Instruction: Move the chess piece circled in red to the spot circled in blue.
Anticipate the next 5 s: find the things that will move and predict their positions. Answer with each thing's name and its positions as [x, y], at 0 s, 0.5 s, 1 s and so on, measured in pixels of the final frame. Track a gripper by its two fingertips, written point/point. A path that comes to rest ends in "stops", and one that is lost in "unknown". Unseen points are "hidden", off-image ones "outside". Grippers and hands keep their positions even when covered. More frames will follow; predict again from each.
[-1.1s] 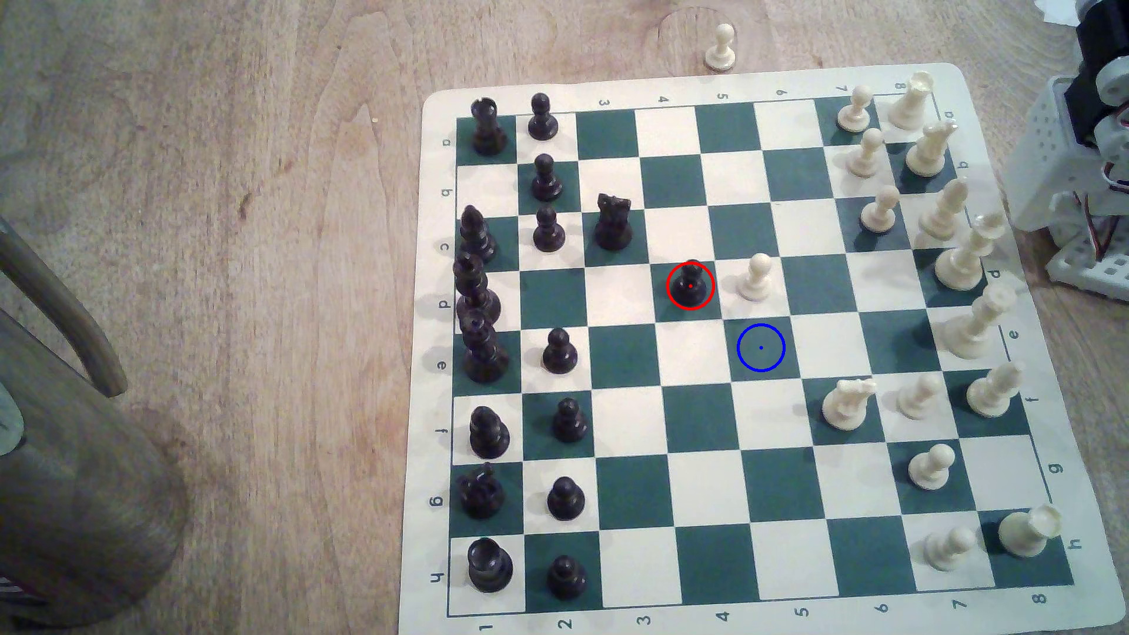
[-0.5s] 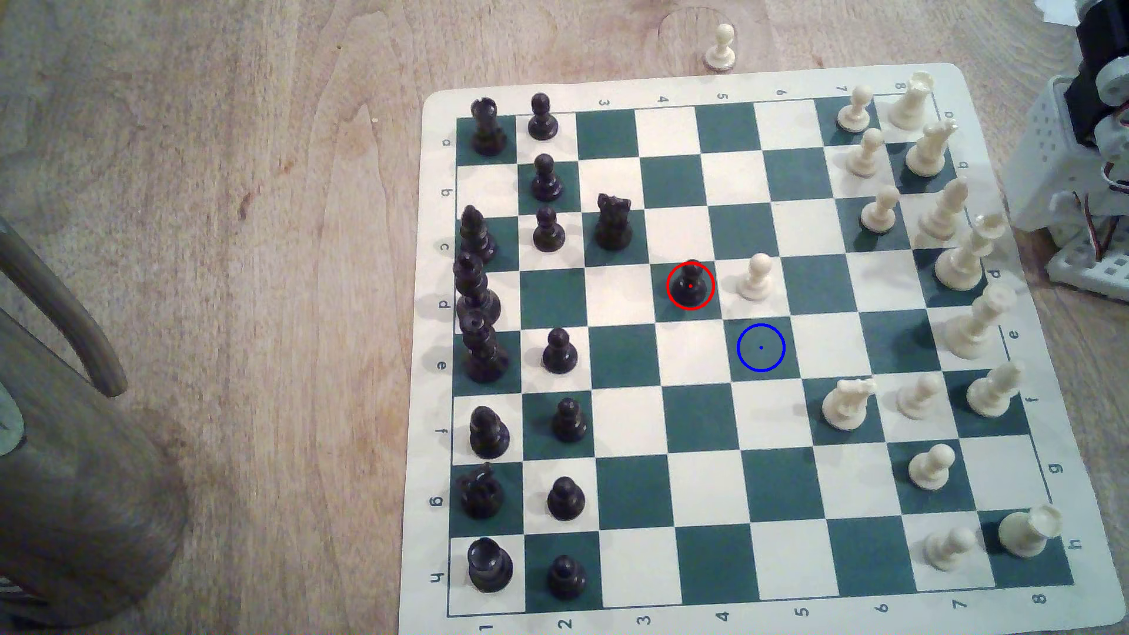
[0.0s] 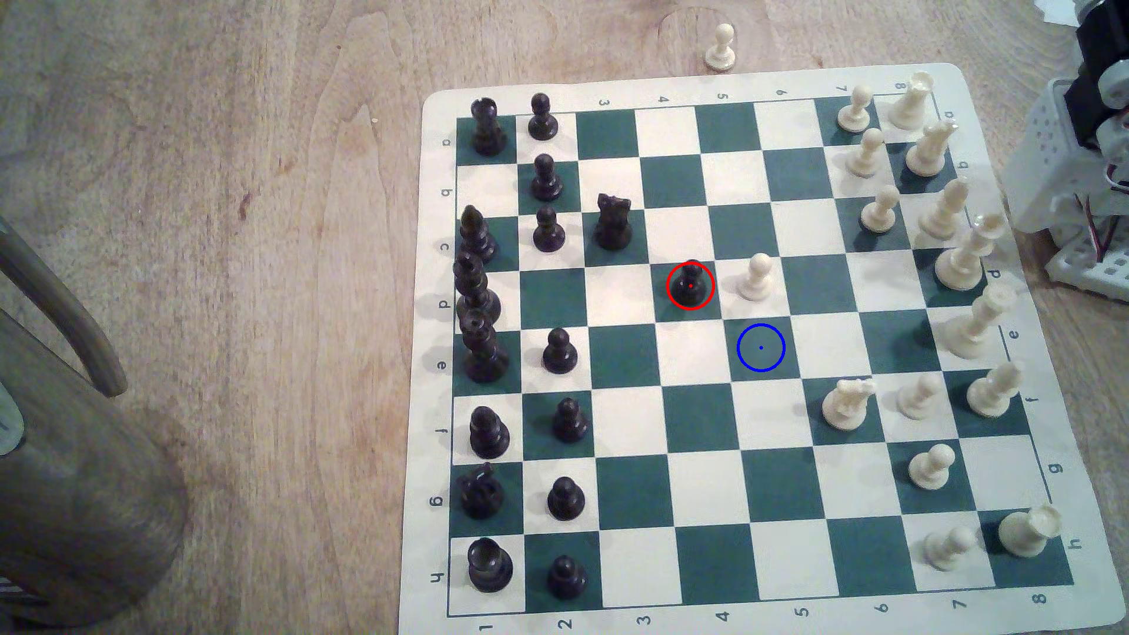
gripper: outside outside [751, 31]/[751, 31] [752, 124]/[752, 126] [725, 203]/[721, 224] [707, 247]/[703, 269] [686, 265]/[681, 288] [688, 274]/[683, 295] [688, 273]/[684, 290] [677, 272]/[673, 292] [677, 271]/[675, 281]

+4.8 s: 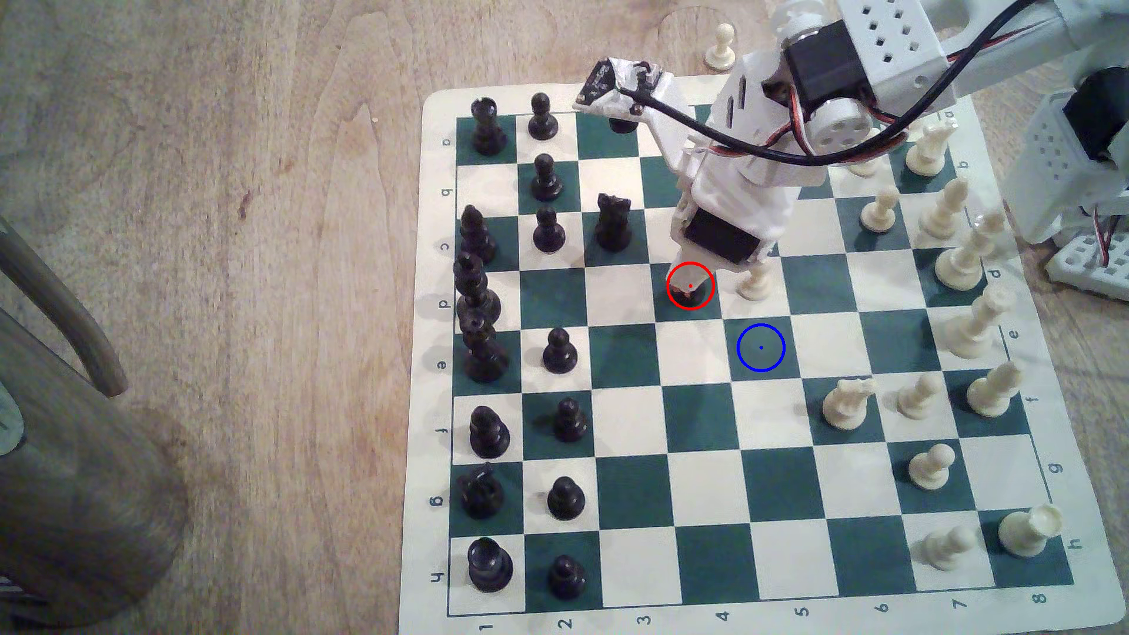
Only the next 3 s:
black pawn: [692, 286] [693, 280] [734, 296] [774, 312] [764, 342] stops
gripper: [677, 271]/[675, 282] [679, 264]/[677, 274] [722, 227]/[721, 238] [766, 300]/[767, 311] [752, 335]/[754, 346] [743, 324]/[744, 335] [745, 325]/[746, 336]

